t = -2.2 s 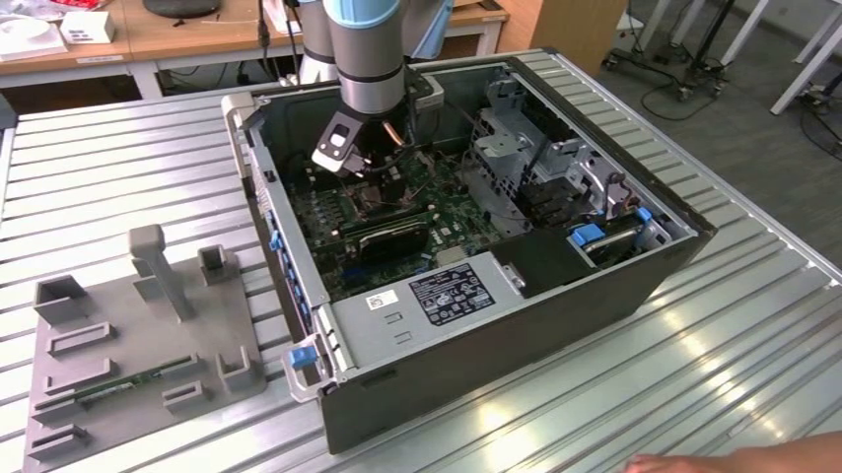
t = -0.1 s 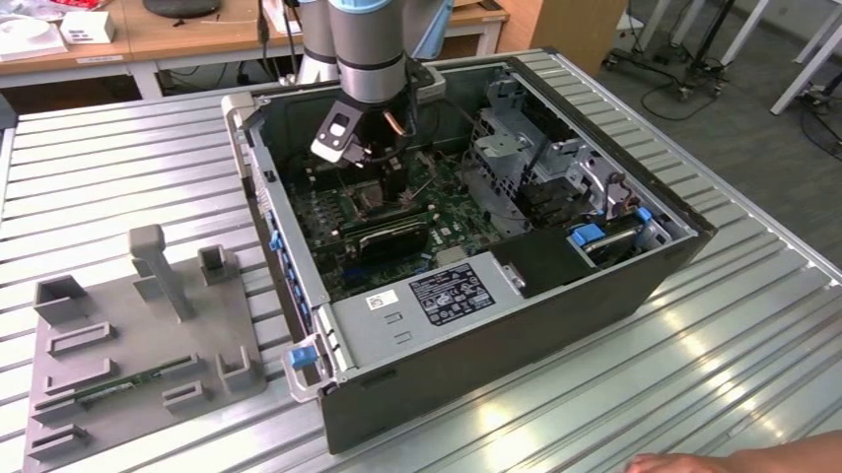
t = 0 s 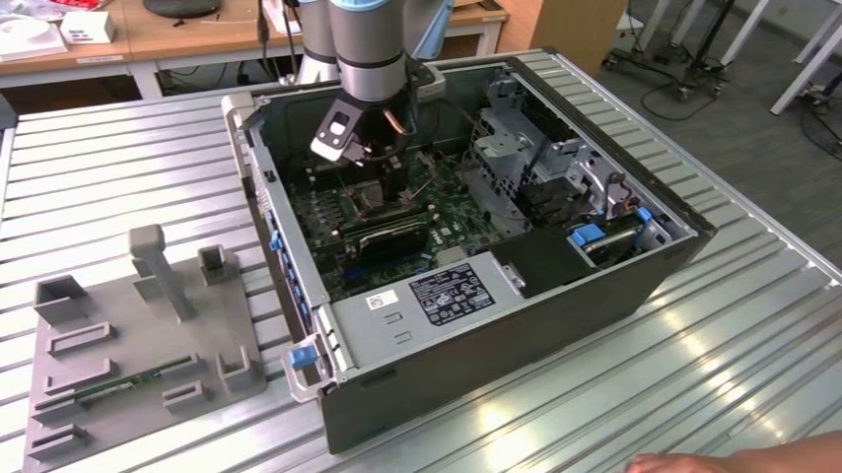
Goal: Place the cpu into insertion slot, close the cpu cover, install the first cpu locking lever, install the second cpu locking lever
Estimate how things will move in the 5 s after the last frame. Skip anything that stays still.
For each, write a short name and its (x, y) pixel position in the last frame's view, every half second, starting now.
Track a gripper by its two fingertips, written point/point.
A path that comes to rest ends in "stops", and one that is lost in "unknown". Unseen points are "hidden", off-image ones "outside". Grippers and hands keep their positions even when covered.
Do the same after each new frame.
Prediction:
gripper: (391, 202)/(377, 177) (392, 201)/(377, 176) (391, 201)/(378, 177) (388, 197)/(381, 183) (386, 193)/(383, 188) (385, 191)/(384, 190) (380, 192)/(380, 192) stops

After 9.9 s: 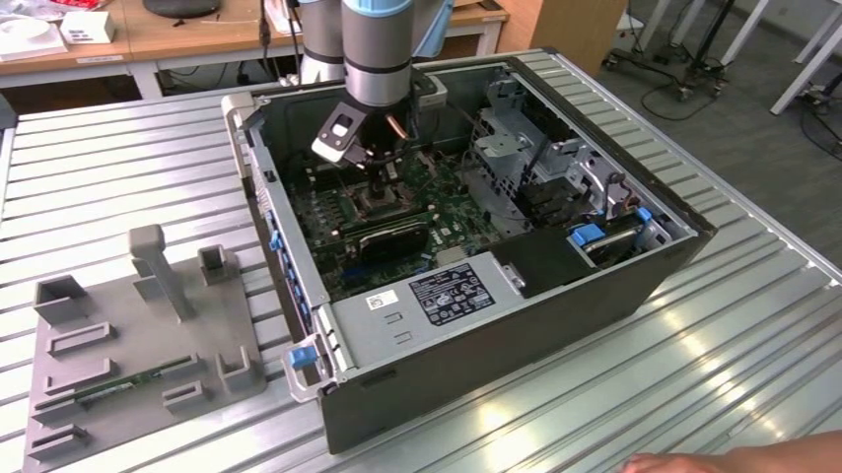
gripper: (377, 198)/(377, 198) (377, 195)/(377, 195) (378, 189)/(378, 189) (378, 184)/(378, 184) (379, 184)/(379, 184) (381, 184)/(381, 184) (381, 184)/(381, 183) (381, 182)/(381, 182) (381, 180)/(381, 180) stops

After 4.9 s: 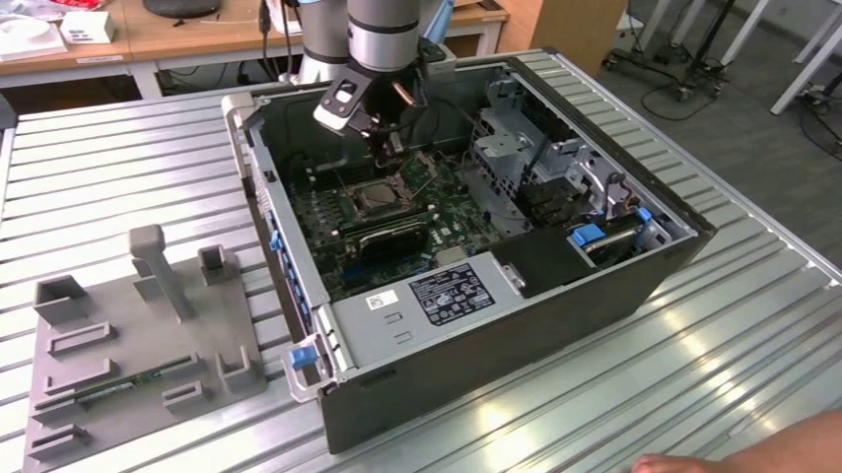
gripper: (382, 176)/(382, 176) (382, 171)/(382, 171) (382, 168)/(382, 167) (382, 167)/(382, 167) (382, 167)/(382, 167) (384, 166)/(384, 166) (387, 166)/(387, 165) (392, 165)/(392, 164) (398, 163)/(397, 163) stops

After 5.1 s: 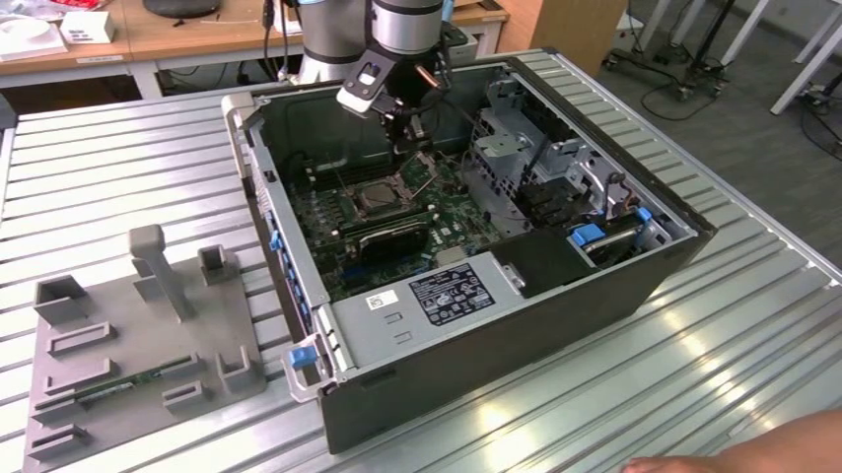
gripper: (399, 163)/(399, 163) (400, 163)/(400, 163) (404, 162)/(404, 162) (411, 160)/(410, 160) (418, 159)/(418, 159) (424, 157)/(423, 157) (430, 156)/(430, 156) (437, 154)/(437, 154) (444, 153)/(443, 153) stops

